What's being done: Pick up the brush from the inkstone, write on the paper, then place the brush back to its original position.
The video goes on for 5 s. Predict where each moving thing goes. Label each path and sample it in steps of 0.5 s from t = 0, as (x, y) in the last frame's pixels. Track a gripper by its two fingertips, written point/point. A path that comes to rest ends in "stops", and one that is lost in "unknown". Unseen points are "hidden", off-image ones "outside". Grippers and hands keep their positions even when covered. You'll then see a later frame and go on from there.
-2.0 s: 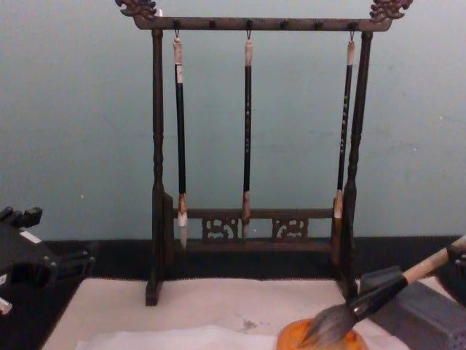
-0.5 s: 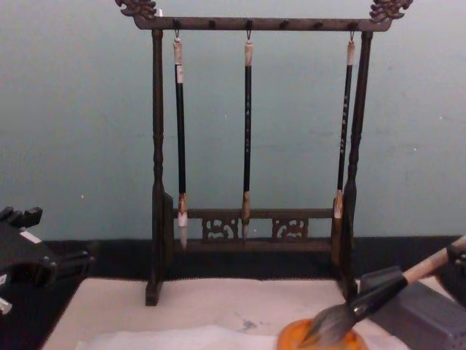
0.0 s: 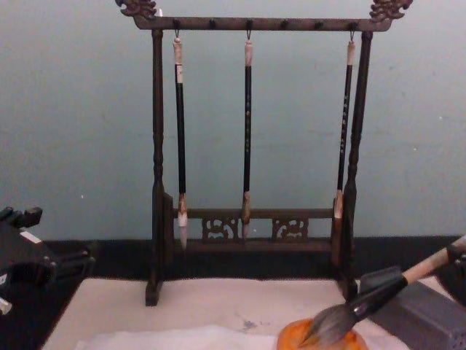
right gripper: (451, 252)/(465, 227) (449, 252)/(465, 227) (448, 236)/(465, 215) (454, 235)/(462, 215) (465, 251)/(443, 233) (465, 250)/(431, 228) (462, 247)/(418, 224) (451, 244)/(407, 222) (452, 248)/(408, 226) (453, 249)/(410, 228) (453, 253)/(411, 231)

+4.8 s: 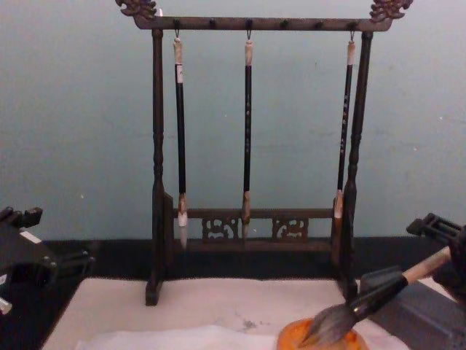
large calligraphy brush with wooden handle: (400, 282) (400, 282) (398, 279) (395, 268) (388, 250) (364, 219) (332, 209) (301, 213) (297, 231) (293, 247) (288, 262)
right gripper: (454, 250)/(410, 228) (453, 257)/(414, 236) (436, 250)/(422, 240) (424, 236)/(424, 232) (413, 214)/(416, 210) (384, 173)/(391, 170) (344, 158)/(354, 155) (306, 161)/(319, 158) (299, 181)/(312, 175) (293, 198)/(307, 190) (287, 214)/(302, 205)

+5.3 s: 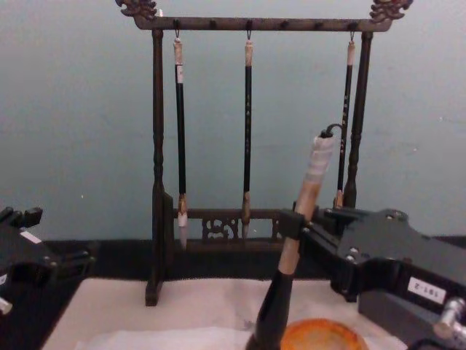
large calligraphy brush with wooden handle: (286, 271) (300, 278) (319, 279) (338, 278) (342, 251) (360, 207) (392, 204) (410, 232) (406, 260) (404, 274) (403, 282)
right gripper: (283, 223)/(299, 214) (296, 231)/(312, 221) (316, 232)/(332, 222) (335, 232)/(351, 222) (342, 202)/(358, 195) (368, 154)/(383, 151) (411, 154)/(423, 153) (434, 189)/(443, 187) (431, 223)/(437, 220) (431, 240)/(436, 236) (431, 250)/(436, 245)

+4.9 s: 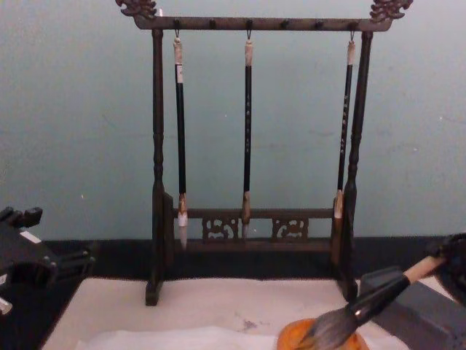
right gripper: (430, 249)/(435, 245) (435, 251)/(439, 246) (435, 254)/(440, 250) (434, 257)/(439, 253) (434, 258)/(438, 253) (458, 264)/(429, 246) (465, 267)/(438, 245) (465, 268)/(452, 246) (458, 267)/(462, 243) (437, 261)/(464, 236) (416, 255)/(465, 228)

